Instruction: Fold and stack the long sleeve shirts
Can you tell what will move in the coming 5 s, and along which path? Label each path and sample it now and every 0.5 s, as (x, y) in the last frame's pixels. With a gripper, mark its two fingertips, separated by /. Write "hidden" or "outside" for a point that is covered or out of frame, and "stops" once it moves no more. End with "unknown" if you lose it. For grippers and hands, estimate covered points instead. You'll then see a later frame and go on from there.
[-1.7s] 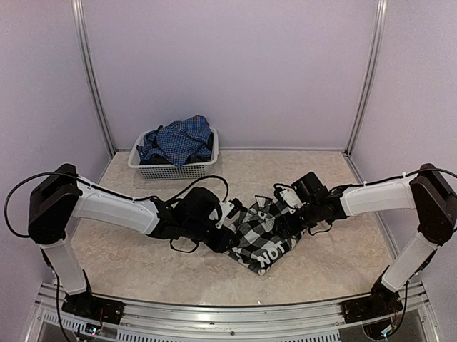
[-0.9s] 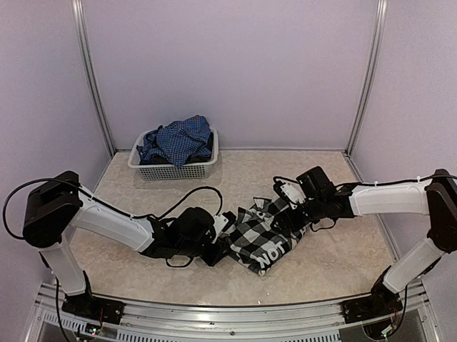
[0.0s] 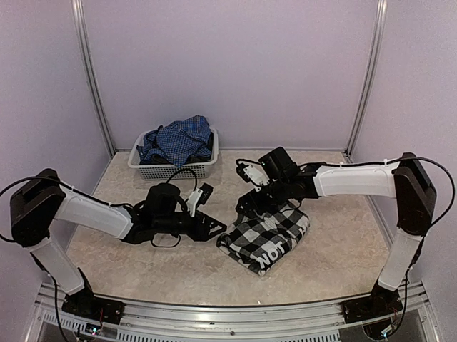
black and white plaid shirt: (264, 236) (264, 236) (264, 236) (267, 238) (270, 242) (273, 247) (275, 251) stops
robot's left gripper: (218, 224)/(226, 228) (218, 228)/(226, 231) (217, 228)/(225, 231) (219, 230)/(226, 233) (237, 227)/(244, 232) (242, 238)/(249, 244) (245, 245)/(251, 252) (247, 243)/(254, 251) (255, 237)/(261, 245) (270, 233)/(276, 240) (283, 242)/(287, 251)
robot's right gripper: (237, 210)/(255, 198) (236, 217)/(249, 207) (238, 217)/(245, 212) (251, 221)/(252, 221) (265, 231)/(265, 231) (274, 237)/(275, 237) (279, 246)/(281, 245) (285, 253)/(287, 252) (288, 256)/(288, 256) stops

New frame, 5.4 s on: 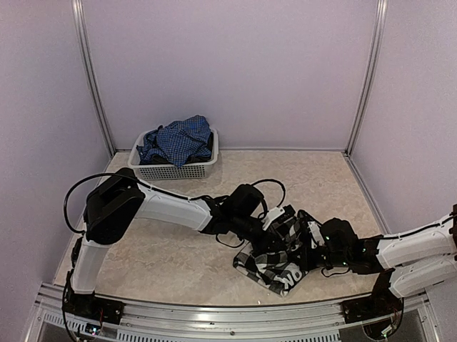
robot's left gripper: (285, 249)/(286, 250) (271, 240)/(272, 240) (267, 225)/(268, 225) (256, 224)/(257, 224) (270, 244)/(270, 244) (273, 252)/(273, 253) (270, 249)/(271, 250) (269, 250)/(270, 251) (257, 240)/(266, 249) (265, 230)/(273, 235) (263, 241)/(270, 244)
robot's right gripper: (289, 256)/(290, 256) (287, 254)/(295, 252) (287, 256)/(296, 254) (287, 254)/(295, 253) (286, 255)/(295, 253) (289, 253)/(298, 251) (283, 236)/(292, 234) (280, 230)/(289, 229) (288, 240)/(294, 240) stops

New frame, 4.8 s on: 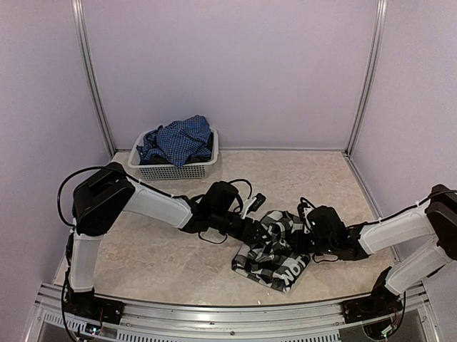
robot's left gripper: (263, 237)/(270, 239) (264, 247)/(274, 253) (261, 246)/(272, 255) (261, 246)/(273, 256) (256, 243)/(270, 253) (260, 236)/(269, 240) (260, 238)/(267, 240) (264, 241)/(268, 242) (266, 243)/(266, 243) (270, 234)/(270, 234) (265, 220)/(265, 220)
robot's right gripper: (287, 240)/(292, 240) (285, 240)/(290, 240) (284, 240)/(292, 239) (281, 252)/(288, 250) (281, 258)/(285, 257) (280, 257)/(283, 256) (279, 257)/(283, 256) (279, 256)/(282, 256) (279, 256)/(282, 256) (279, 256)/(286, 254) (281, 256)/(291, 253)

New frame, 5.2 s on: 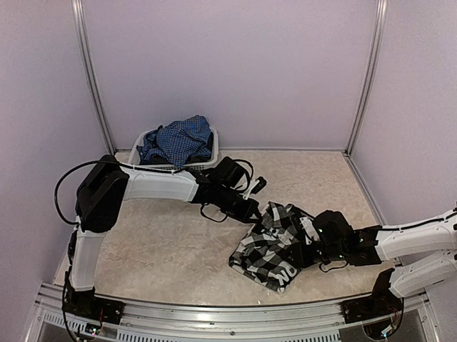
black and white plaid shirt: (273, 248) (273, 248) (274, 247) (274, 247) (273, 247) (282, 229) (294, 199) (300, 191) (301, 191) (301, 191) (301, 187)
robot's left gripper: (260, 221)/(261, 221) (249, 218)/(258, 221) (242, 213)/(254, 219) (246, 254)/(255, 262) (241, 247)/(253, 256) (220, 203)/(241, 208) (216, 201)/(238, 204) (210, 199)/(233, 201) (209, 196)/(231, 198) (205, 195)/(228, 197) (196, 194)/(220, 195)
robot's right gripper: (281, 256)/(291, 252) (282, 251)/(293, 247) (284, 221)/(296, 219) (280, 224)/(291, 222) (278, 234)/(287, 232) (289, 214)/(298, 216) (308, 185)/(314, 192) (322, 175)/(327, 184) (294, 182)/(302, 186) (278, 193)/(285, 196) (271, 170)/(279, 174)

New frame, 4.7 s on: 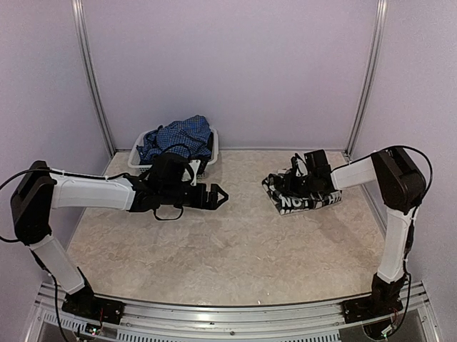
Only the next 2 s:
robot's left gripper: (204, 195)/(227, 197) (184, 183)/(210, 183) (138, 155)/(165, 151) (118, 152)/(145, 146) (117, 152)/(144, 146)
robot's right gripper: (276, 187)/(283, 190) (278, 162)/(290, 164) (312, 139)/(334, 139) (323, 142)/(348, 140) (321, 144)/(345, 140)

